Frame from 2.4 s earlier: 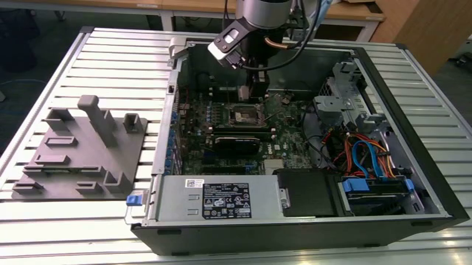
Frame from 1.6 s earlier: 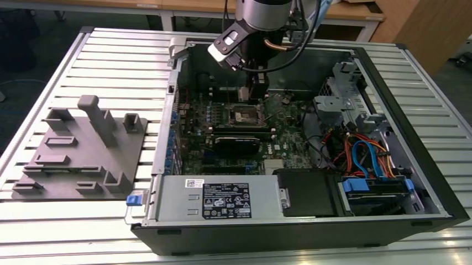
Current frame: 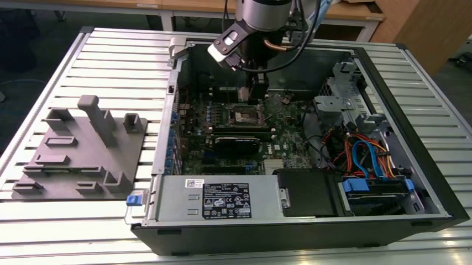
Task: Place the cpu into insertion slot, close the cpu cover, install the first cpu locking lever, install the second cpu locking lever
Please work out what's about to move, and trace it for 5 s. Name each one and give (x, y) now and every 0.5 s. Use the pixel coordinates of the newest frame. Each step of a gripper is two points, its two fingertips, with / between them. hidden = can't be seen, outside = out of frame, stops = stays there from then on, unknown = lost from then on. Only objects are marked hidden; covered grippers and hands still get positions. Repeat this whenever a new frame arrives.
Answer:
silver cpu chip: (249, 94) (248, 96) (248, 97) (248, 100) (247, 102) (247, 104) (247, 107) stops
gripper: (250, 108)/(249, 94) (250, 110)/(248, 96) (251, 111)/(250, 97) (251, 112)/(249, 98) (251, 115)/(249, 101) (250, 117)/(248, 103) (249, 120)/(248, 106) stops

